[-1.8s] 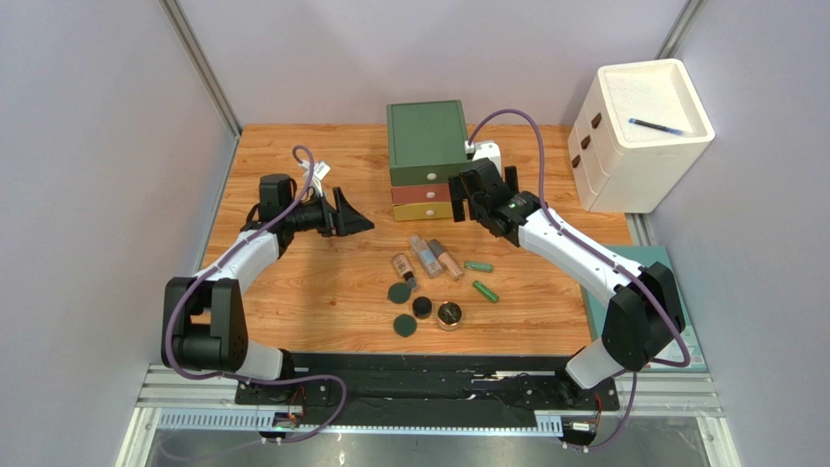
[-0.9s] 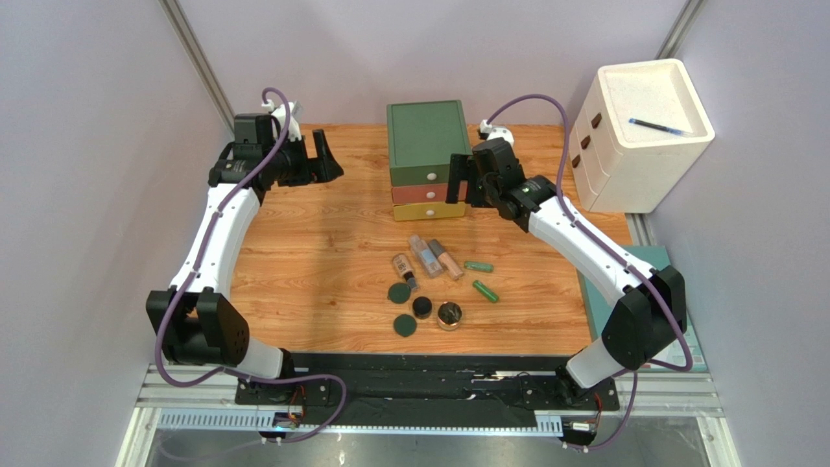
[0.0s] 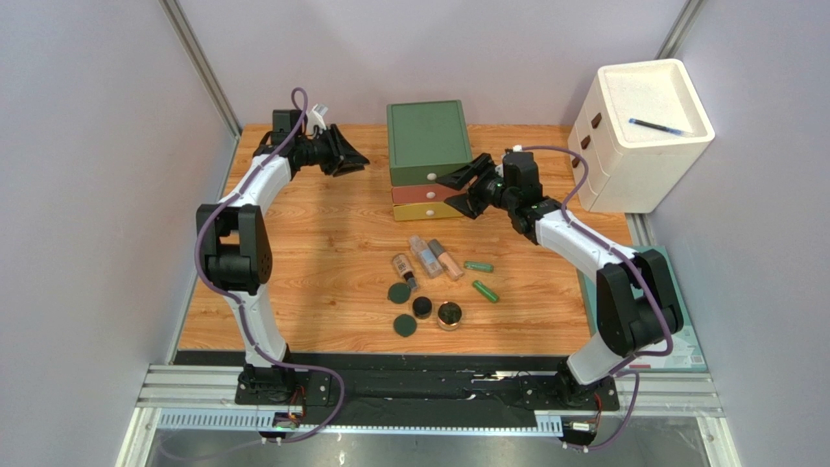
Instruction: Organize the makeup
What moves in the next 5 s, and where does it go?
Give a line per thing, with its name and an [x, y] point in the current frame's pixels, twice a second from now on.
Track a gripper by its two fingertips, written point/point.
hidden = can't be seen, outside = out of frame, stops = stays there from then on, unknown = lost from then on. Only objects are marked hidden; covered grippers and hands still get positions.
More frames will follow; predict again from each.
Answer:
green drawer: [429, 158] [429, 158] [429, 158] [429, 158] [429, 158] [429, 158] [429, 157] [429, 158] [429, 170] [430, 183] [431, 187]
robot's left gripper: [365, 165]/[368, 161] [385, 161]/[388, 159] [376, 161]/[382, 157] [375, 162]/[382, 157] [376, 176]/[384, 170] [377, 180]/[384, 174] stops
robot's right gripper: [437, 180]/[445, 198] [428, 179]/[431, 190] [422, 181]/[430, 187] [435, 195]/[451, 197] [426, 184]/[443, 184] [430, 178]/[444, 176] [431, 174]/[438, 174] [431, 174]/[437, 173] [429, 187]/[434, 186] [431, 208]/[437, 207] [423, 224]/[454, 214]

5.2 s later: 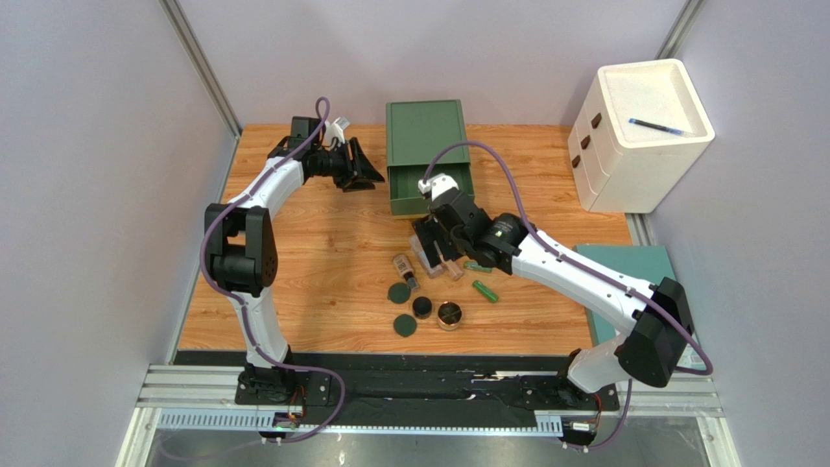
small beige tube with black cap: [405, 270] [405, 270] [405, 270] [405, 270] [405, 270] [404, 272] hidden hidden hidden [414, 196] [414, 200]
robot's left gripper: [376, 185]/[384, 179] [375, 192]/[383, 186] [373, 201]/[381, 195] [370, 210]/[379, 204] [363, 211]/[373, 205] stops
robot's right gripper: [430, 253]/[459, 237] [441, 286]/[465, 268] [426, 279]/[446, 263] [392, 273]/[410, 257] [390, 277]/[405, 264] [393, 281]/[400, 274] [378, 221]/[387, 213] [404, 161]/[415, 155] [415, 168]/[425, 162] [406, 178]/[437, 160] [415, 161]/[448, 145]

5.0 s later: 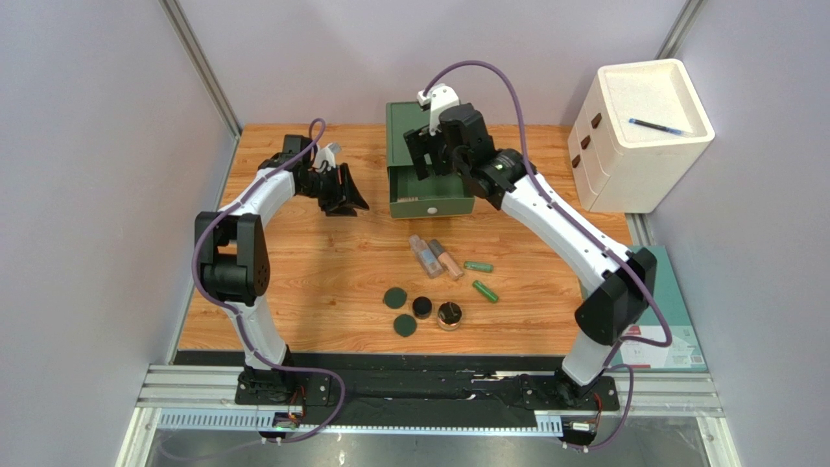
robot's left gripper: [357, 213]/[368, 207] [359, 206]/[369, 200] [357, 212]/[367, 206] [356, 237]/[366, 231] [357, 234]/[367, 229] [357, 234]/[367, 229] [357, 235]/[367, 230] [357, 236]/[368, 231] stops
robot's right gripper: [417, 161]/[451, 145] [435, 237]/[469, 221] [452, 284]/[484, 271] [453, 281]/[484, 268] [431, 268]/[453, 254] [428, 270]/[448, 256] [436, 269]/[453, 258] [437, 272]/[455, 260] [449, 280]/[466, 268] [447, 279]/[463, 269] [444, 271]/[452, 267]

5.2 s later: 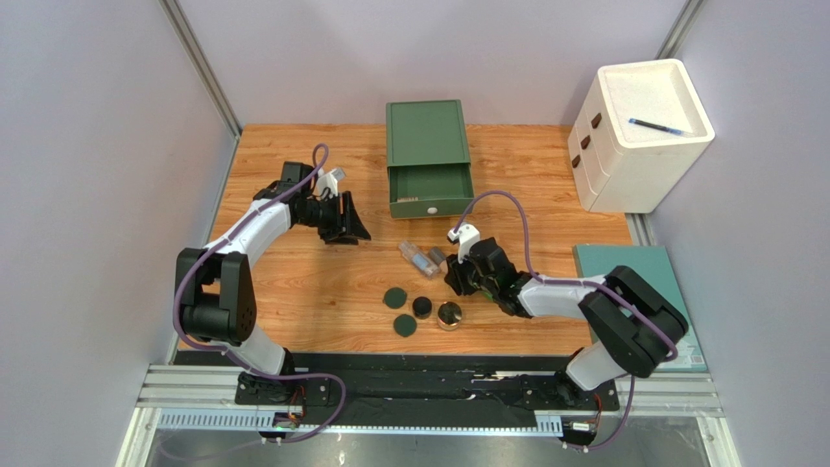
peach tube with grey cap: [449, 265] [462, 260] [459, 226] [437, 187] [420, 169] [425, 186] [425, 186] [425, 193] stops
clear pinkish bottle: [419, 259] [415, 263] [411, 266] [410, 267] stops
robot's left gripper: [359, 241]/[370, 237] [358, 241]/[370, 236] [360, 235]/[371, 230] [360, 232]/[371, 226] [361, 229]/[372, 224] [362, 225]/[373, 220] [362, 224]/[373, 218] [360, 230]/[371, 225] [353, 241]/[365, 236] [349, 246]/[362, 241] [347, 246]/[360, 241]
robot's right gripper: [448, 278]/[456, 274] [466, 271]/[474, 266] [473, 241]/[482, 233] [441, 191]/[449, 183] [428, 180]/[436, 172] [423, 179]/[449, 156] [419, 198]/[442, 172] [422, 298]/[440, 275] [408, 287]/[428, 269] [408, 285]/[420, 273] [408, 289]/[416, 281]

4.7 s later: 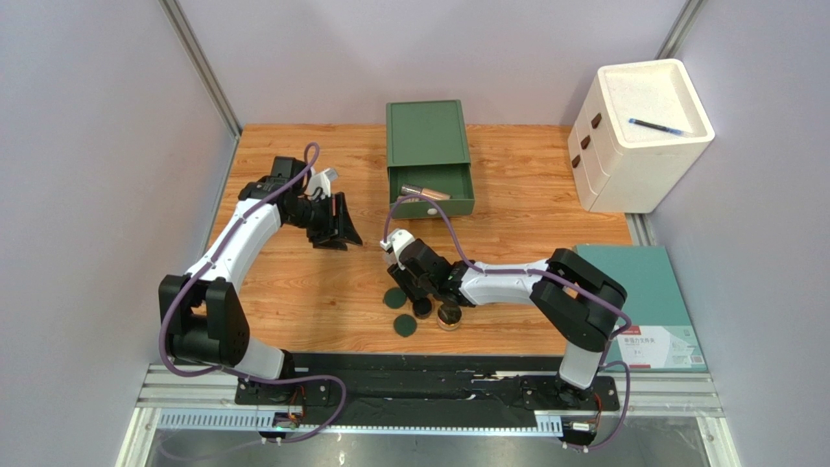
green drawer: [431, 189] [431, 189] [431, 189] [431, 189] [431, 189] [431, 189] [431, 189] [431, 189] [431, 189] [429, 163] [428, 157]
clear pinkish bottle: [403, 267] [402, 266] [383, 218] [406, 184] [422, 172] [427, 175] [434, 174] [434, 174] hidden hidden hidden
robot's left gripper: [348, 247]/[361, 242] [347, 246]/[360, 241] [348, 246]/[361, 242] [349, 243]/[362, 238] [350, 243]/[363, 238] [352, 237]/[365, 232] [362, 188]/[372, 183] [394, 137]/[394, 137] [406, 135]/[406, 135] stops
robot's right gripper: [405, 287]/[416, 277] [411, 285]/[419, 275] [395, 235]/[404, 222] [431, 178]/[442, 168] [433, 191]/[443, 180] [429, 183]/[453, 161] [444, 169]/[444, 169] [427, 219]/[427, 219] [428, 217]/[428, 217] [419, 180]/[419, 180] [424, 171]/[424, 171]

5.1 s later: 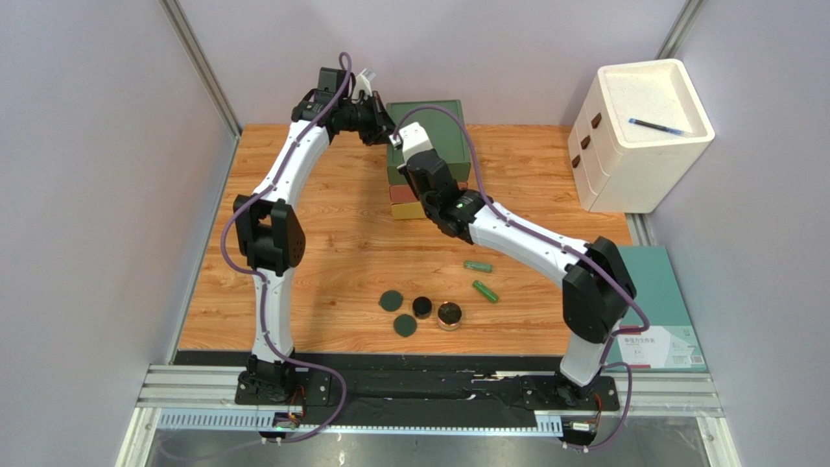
red drawer: [428, 179] [428, 179] [428, 179] [428, 179] [428, 179] [428, 179] [428, 179] [432, 188] [433, 202] stops
robot's right gripper: [426, 169]/[426, 169] [418, 207]/[440, 206] [422, 198]/[433, 205] [423, 192]/[430, 200] [426, 186]/[431, 194] [426, 189]/[430, 195] [430, 191]/[431, 193] [434, 199]/[435, 200] [434, 219]/[435, 221] [436, 216]/[448, 227] [443, 253]/[466, 253]

